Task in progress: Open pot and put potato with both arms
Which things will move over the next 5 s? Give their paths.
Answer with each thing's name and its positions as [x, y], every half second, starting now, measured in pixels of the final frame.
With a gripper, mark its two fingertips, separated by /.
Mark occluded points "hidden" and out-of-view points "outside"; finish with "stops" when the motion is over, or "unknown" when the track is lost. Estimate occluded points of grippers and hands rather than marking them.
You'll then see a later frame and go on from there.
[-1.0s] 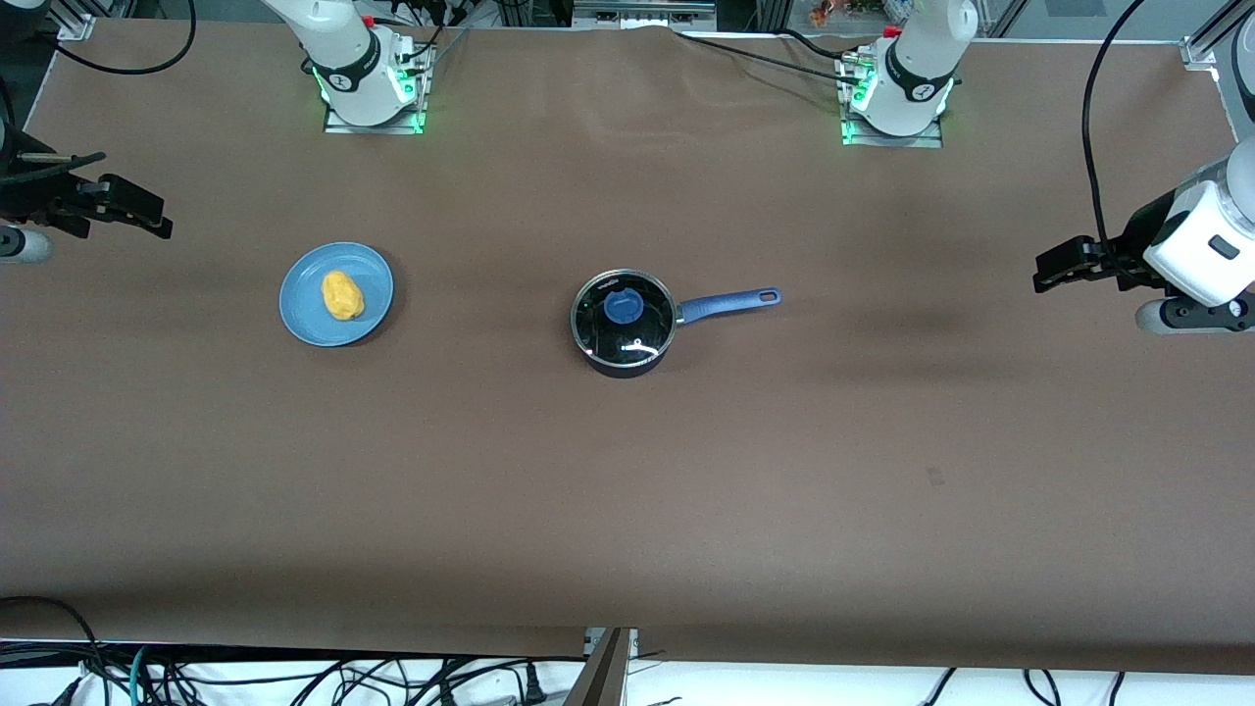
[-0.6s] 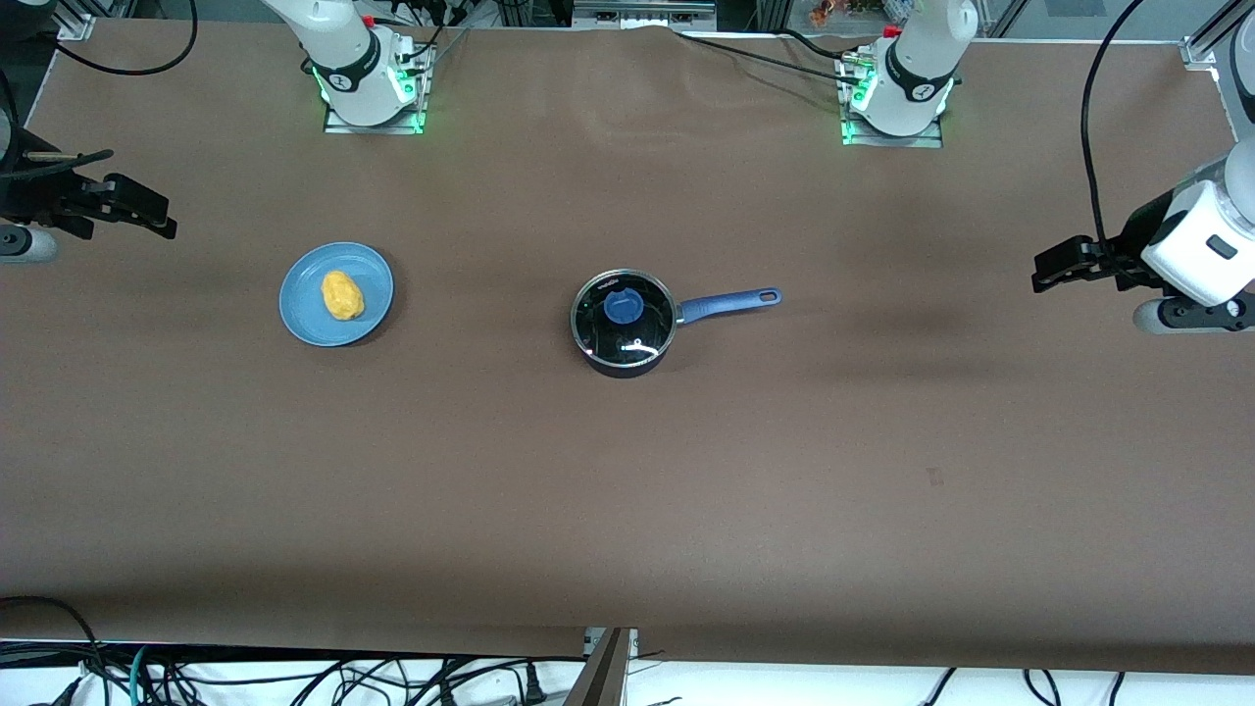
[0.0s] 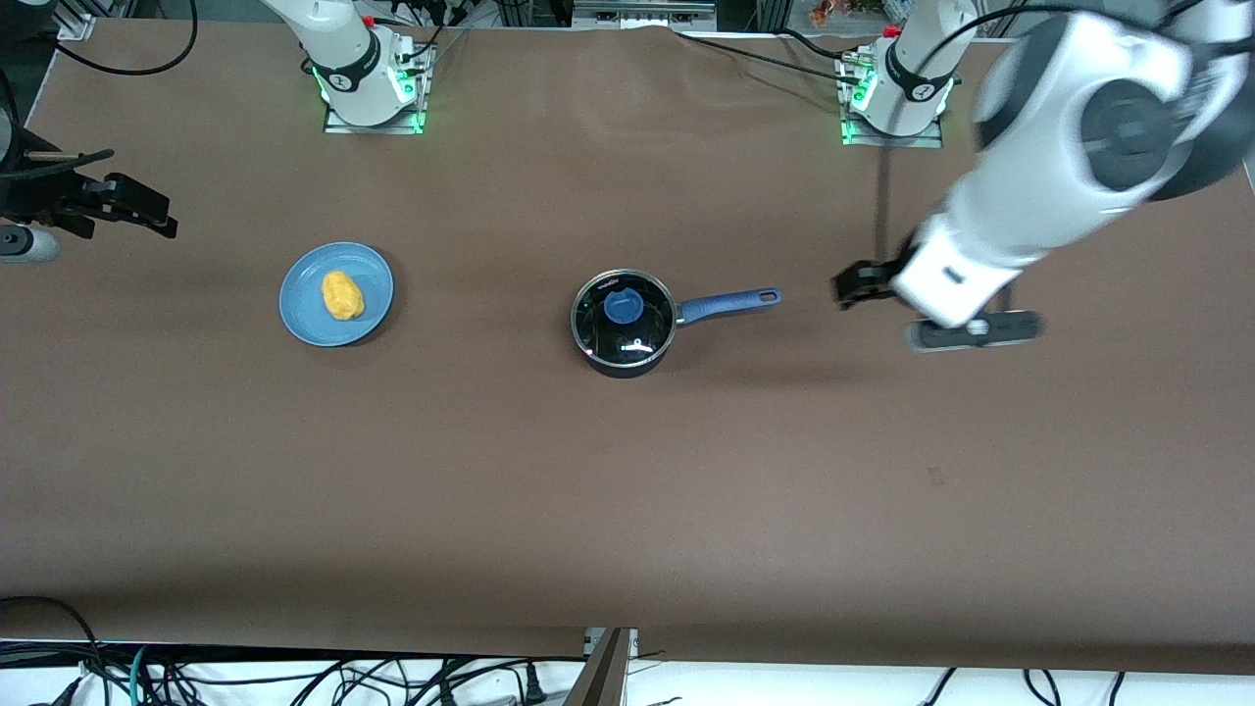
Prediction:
glass lid with blue knob: [624, 318] [624, 318] [624, 318] [624, 318] [624, 318] [631, 322] [733, 343] [873, 371] [992, 394] stops
robot's left gripper: [851, 300]/[920, 295] [663, 316]/[723, 305] [607, 314]/[662, 306] [602, 311]/[655, 303] [605, 314]/[643, 306] [607, 317]/[644, 309] [710, 350]/[753, 347] [945, 382]/[988, 391] [984, 387]/[1022, 398] [978, 388]/[1014, 398] [1003, 370]/[1059, 384]
robot's right gripper: [95, 231]/[171, 231] [97, 229]/[173, 229] [97, 228]/[173, 228] [98, 228]/[173, 228] [99, 226]/[174, 226] [99, 226]/[174, 226] [125, 222]/[198, 221] [223, 264]/[286, 255] [287, 288]/[340, 276] [316, 298]/[364, 284] [325, 302]/[355, 292]

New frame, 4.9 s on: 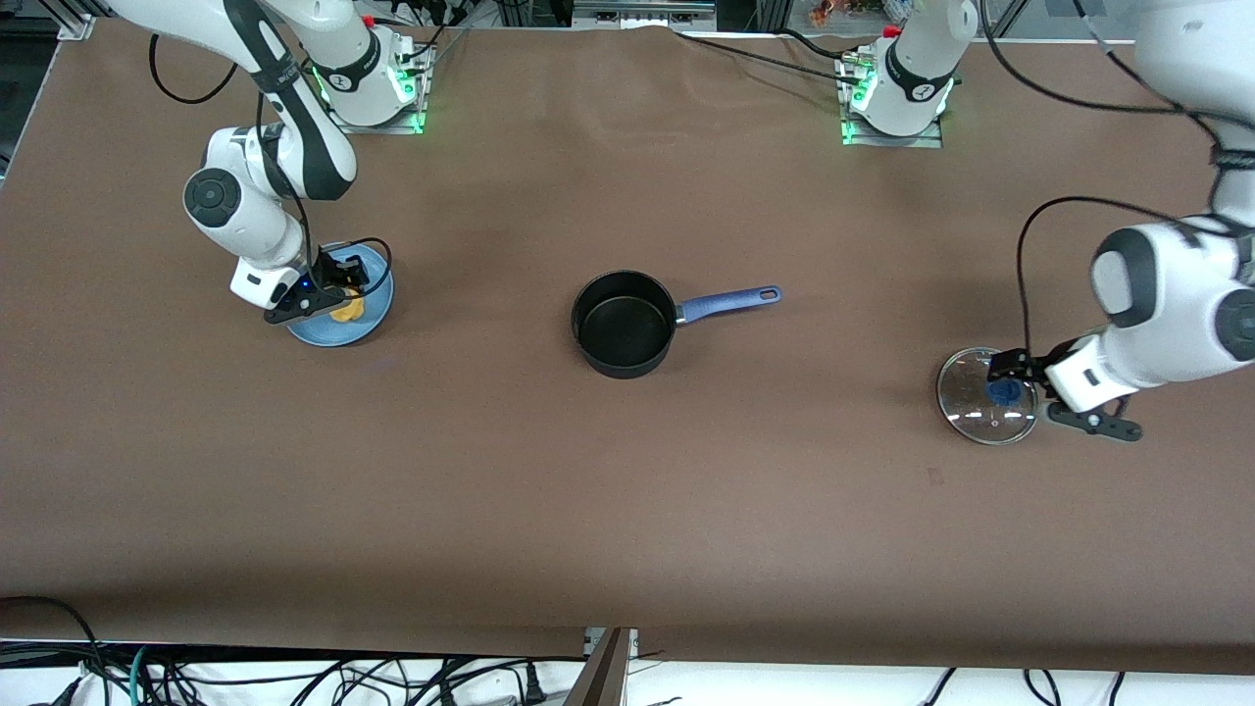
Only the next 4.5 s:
yellow potato: [343, 296] [327, 294] [408, 299] [580, 319] [622, 326] stops
robot's left gripper: [993, 376]/[1046, 390] [1045, 319]/[1112, 325] [1064, 289]/[1137, 292] stops
robot's right gripper: [327, 302]/[357, 292] [293, 290]/[327, 281] [392, 282]/[430, 280] [578, 306]/[613, 313] [606, 316]/[638, 323] [601, 318]/[633, 324] [596, 321]/[647, 331] [528, 330]/[587, 343] [329, 326]/[401, 332] [193, 297]/[264, 295]

